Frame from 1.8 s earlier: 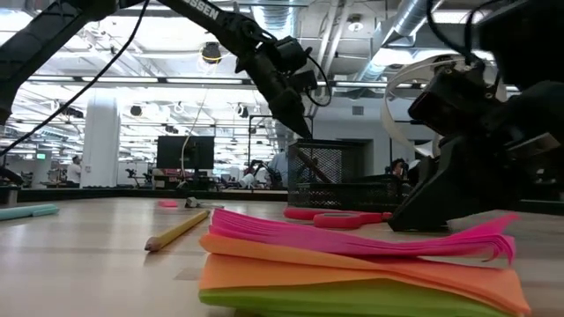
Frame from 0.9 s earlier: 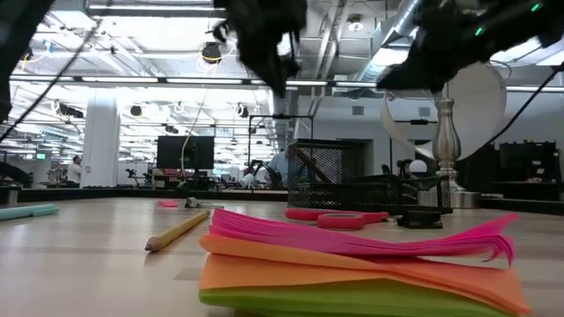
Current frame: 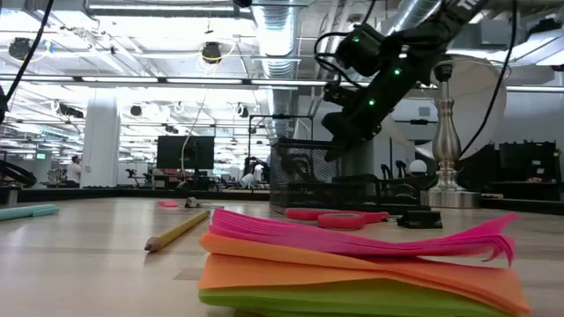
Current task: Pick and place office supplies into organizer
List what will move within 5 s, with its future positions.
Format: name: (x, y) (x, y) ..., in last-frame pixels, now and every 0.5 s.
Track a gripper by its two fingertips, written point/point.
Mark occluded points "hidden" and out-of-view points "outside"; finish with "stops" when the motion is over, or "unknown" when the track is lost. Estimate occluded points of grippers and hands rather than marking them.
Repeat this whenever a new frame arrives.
black mesh desk organizer: (344, 180) (340, 181) (337, 181) (332, 181) (331, 180) (338, 180) stops
red-handled scissors: (347, 218) (347, 218) (347, 218) (348, 219) (356, 220) (377, 223) stops
black binder clip: (418, 219) (418, 219) (418, 219) (418, 219) (440, 223) (516, 235) stops
dark brown pen: (296, 168) (292, 168) (289, 169) (286, 168) (279, 163) stops
robot's left gripper: (249, 7)/(244, 3) (222, 52)/(216, 47) (221, 41)/(214, 36) (219, 41)/(212, 36) (219, 41)/(212, 36) (216, 36)/(209, 30) (214, 26)/(206, 19) (214, 25)/(206, 19) (212, 26)/(204, 20) stops
robot's right gripper: (327, 160)/(329, 159) (341, 172)/(344, 170) (337, 196)/(341, 195) (332, 203)/(336, 201) (346, 204)/(350, 203) (343, 191)/(347, 189) (334, 192)/(338, 192) (328, 192)/(335, 190) (330, 210)/(336, 208) (348, 178)/(355, 176) (367, 200)/(374, 196)

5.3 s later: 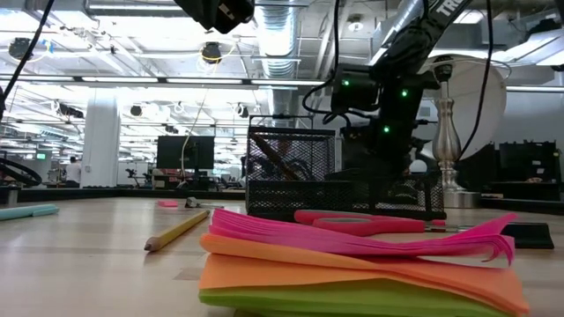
black mesh desk organizer: (339, 180) (342, 180) (344, 181) (350, 181) (357, 181) (358, 181) stops
red-handled scissors: (377, 223) (377, 223) (378, 223) (382, 225) (387, 226) (388, 226) (392, 228) (404, 232) stops
black binder clip: (516, 235) (516, 235) (517, 235) (522, 236) (526, 237) (527, 237) (535, 241) (554, 252) stops
light purple pen: hidden hidden hidden hidden hidden hidden hidden hidden (360, 57) (368, 52) (359, 85)
dark brown pen: (279, 161) (280, 161) (281, 161) (287, 162) (292, 164) stops
robot's left gripper: (209, 27)/(201, 21) (209, 28)/(201, 21) (209, 28)/(201, 22) (210, 27)/(202, 21) (213, 26)/(205, 20) (215, 25)/(207, 19) (215, 25)/(208, 19) (225, 19)/(218, 13) (210, 32)/(203, 27) stops
robot's right gripper: (374, 196)/(380, 191) (392, 195)/(400, 189) (379, 194)/(388, 190) (393, 212)/(405, 209) (423, 217)/(436, 216) (420, 214)/(426, 215) (417, 212)/(420, 212) (401, 167)/(403, 168) (374, 50)/(375, 54) (387, 40)/(389, 44) (373, 66)/(375, 69)

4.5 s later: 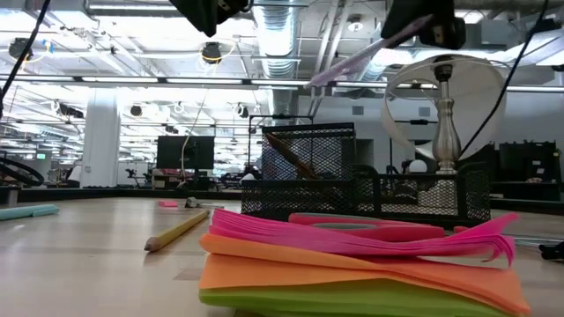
light purple pen: (368, 52) (359, 85) (348, 115) (332, 138) (319, 156) stops
robot's left gripper: (211, 35)/(204, 31) (211, 35)/(203, 30) (184, 46)/(175, 42) (168, 37)/(159, 32) (159, 23)/(155, 21) (154, 106)/(152, 104) (176, 116)/(172, 113) (218, 165)/(210, 164) (209, 180)/(199, 181) (210, 188)/(200, 190) (225, 207)/(215, 209)
robot's right gripper: (387, 40)/(389, 44) (373, 66)/(375, 69) (350, 83)/(356, 89) (362, 68)/(364, 74) outside (394, 13)/(395, 20) (418, 3)/(420, 11) outside/(424, 4) outside outside outside

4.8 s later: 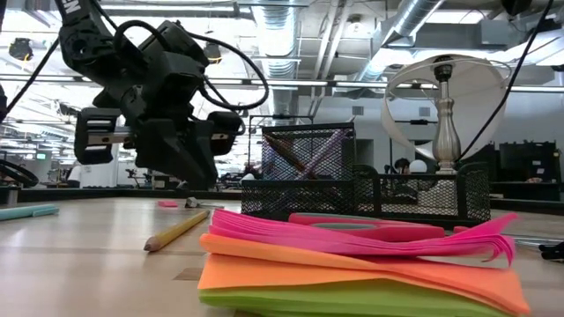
black mesh desk organizer: (361, 182) (368, 182) (375, 182) stops
yellow pencil: (178, 230) (187, 230) (196, 230) (202, 230) (203, 231) (205, 232) (206, 232) (208, 231) stops
dark brown pen: (296, 162) (301, 162) (305, 163) stops
robot's left gripper: (217, 181)/(207, 183) (221, 225)/(210, 227) (231, 221)/(224, 220) (197, 143)/(189, 140) (178, 187)/(154, 187) (179, 230)/(151, 232) (176, 250)/(151, 252) (157, 244)/(132, 247) (179, 246)/(158, 250) (161, 254)/(139, 258) (156, 259)/(155, 260)

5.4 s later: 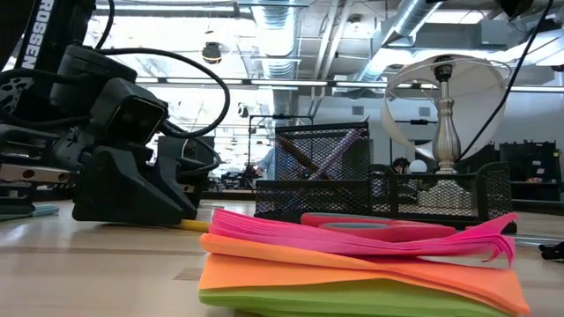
yellow pencil: (204, 227) (212, 228) (220, 229) (211, 230) (186, 226) (160, 222) (163, 221) (171, 220) (177, 220) (175, 220) (208, 171)
robot's left gripper: (162, 264)/(149, 266) (183, 267)/(157, 273) (189, 277)/(184, 278) (167, 255)/(166, 255) (184, 149)/(183, 150) (142, 182)/(142, 182) (72, 197)/(41, 197) (81, 229)/(51, 235) (112, 213)/(88, 218) (94, 223)/(80, 225) (119, 174)/(118, 174)

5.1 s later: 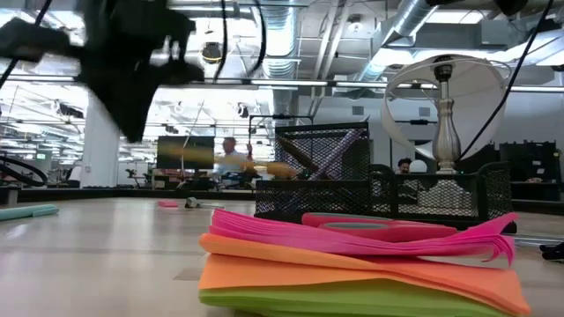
yellow pencil: (217, 158) (263, 83) (275, 88) (292, 100) (298, 132) (305, 133) (308, 134) (311, 136) (312, 137) (312, 137) (318, 128)
robot's left gripper: (138, 142)/(138, 142) (231, 45)/(231, 45) (243, 45)/(243, 45) (253, 62)/(253, 62) (266, 84)/(266, 84) (274, 80)/(273, 81) (294, 57)/(282, 66) (292, 44)/(279, 58) (218, 71)/(218, 72) (230, 148)/(230, 148) (280, 127)/(280, 127)
robot's right gripper: outside/(433, 1) outside/(460, 7) outside/(460, 7) outside/(461, 7) outside/(461, 7) outside/(460, 7) outside/(460, 7) outside/(460, 7) outside (514, 22)/(501, 35) (519, 32)/(504, 44)

